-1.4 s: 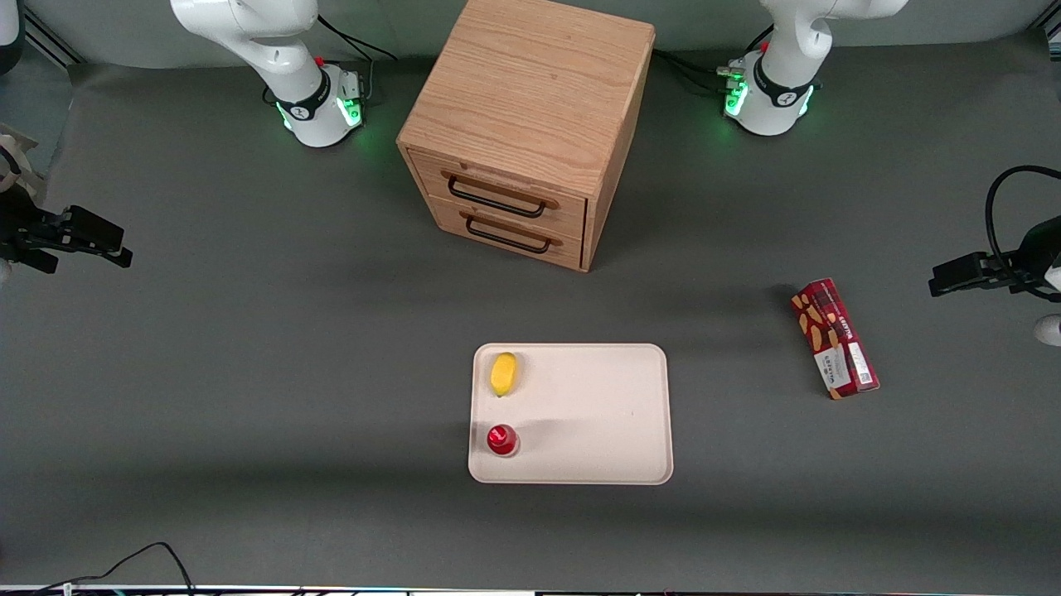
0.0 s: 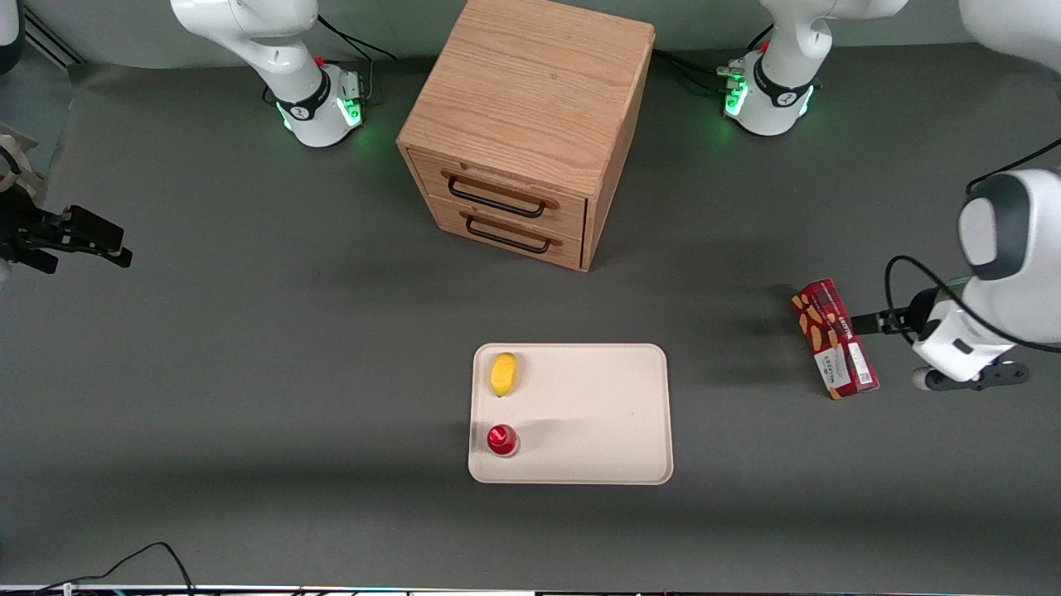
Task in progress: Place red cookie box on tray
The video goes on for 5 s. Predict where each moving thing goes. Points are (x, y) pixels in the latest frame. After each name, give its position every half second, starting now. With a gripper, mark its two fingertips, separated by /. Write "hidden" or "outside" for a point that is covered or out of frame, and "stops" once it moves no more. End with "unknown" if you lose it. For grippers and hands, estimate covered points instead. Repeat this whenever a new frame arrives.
red cookie box: (836, 339) (836, 339) (836, 340) (836, 341) (904, 279) (923, 246) (776, 297) (659, 367) (634, 397) (630, 409) (630, 413)
gripper: (857, 326)/(914, 319) (828, 345)/(876, 338) (815, 347)/(858, 339) (830, 346)/(840, 344) (891, 297)/(901, 296) (930, 251)/(942, 251) (788, 296)/(798, 294) (660, 380)/(668, 377) (634, 408)/(642, 405) (634, 417)/(641, 414) (633, 420)/(640, 417)

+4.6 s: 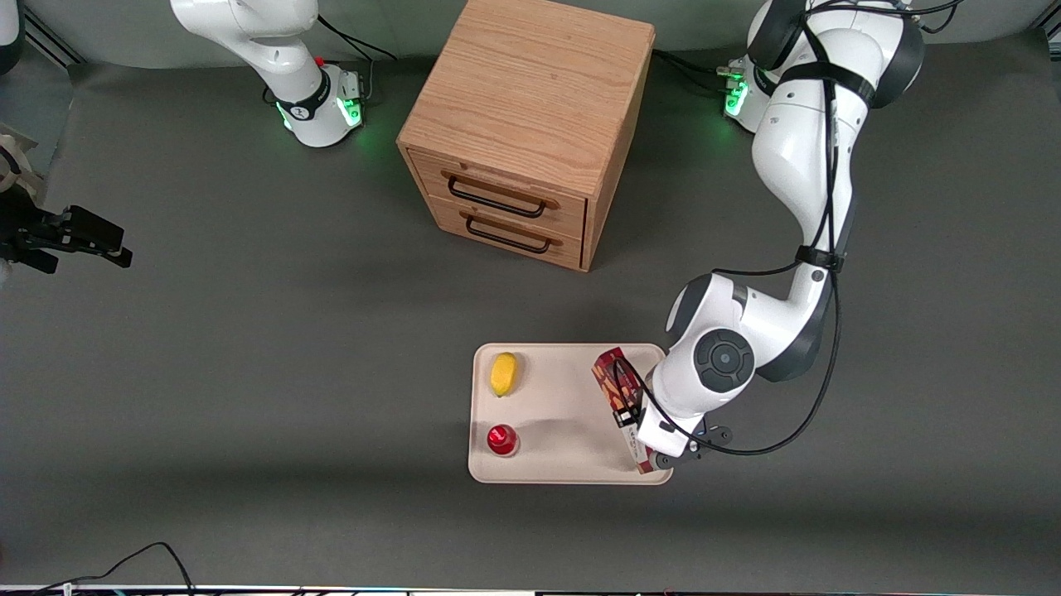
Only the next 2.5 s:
gripper: (634, 418)/(641, 415) (632, 421)/(641, 417) (618, 428)/(659, 412) (645, 379)/(695, 360) (789, 325)/(854, 316) (903, 267)/(972, 263)

